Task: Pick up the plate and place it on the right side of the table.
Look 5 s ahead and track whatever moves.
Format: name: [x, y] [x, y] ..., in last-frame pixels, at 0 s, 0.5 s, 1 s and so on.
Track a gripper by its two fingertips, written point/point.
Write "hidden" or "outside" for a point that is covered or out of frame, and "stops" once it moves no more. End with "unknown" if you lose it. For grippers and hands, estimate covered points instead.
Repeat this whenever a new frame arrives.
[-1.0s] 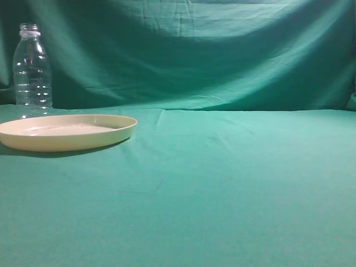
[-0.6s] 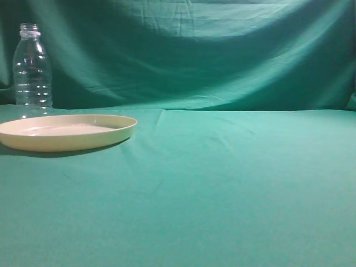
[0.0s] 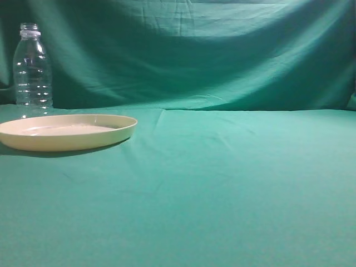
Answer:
cream round plate: [67, 132] [67, 132] [67, 132] [67, 132] [67, 132] [67, 132] [69, 132] [76, 129] [149, 105] [284, 92] [305, 124]
black robot gripper: outside outside outside outside [172, 53]/[185, 56] [114, 96]/[150, 99] [110, 122]/[151, 122] [131, 118]/[148, 116] [196, 79]/[203, 76] [325, 70]/[331, 68] [351, 115]/[355, 115]

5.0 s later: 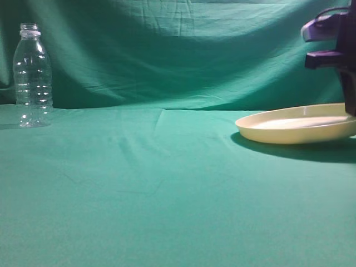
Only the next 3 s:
cream round plate: [305, 124] [305, 129] [305, 134] stops

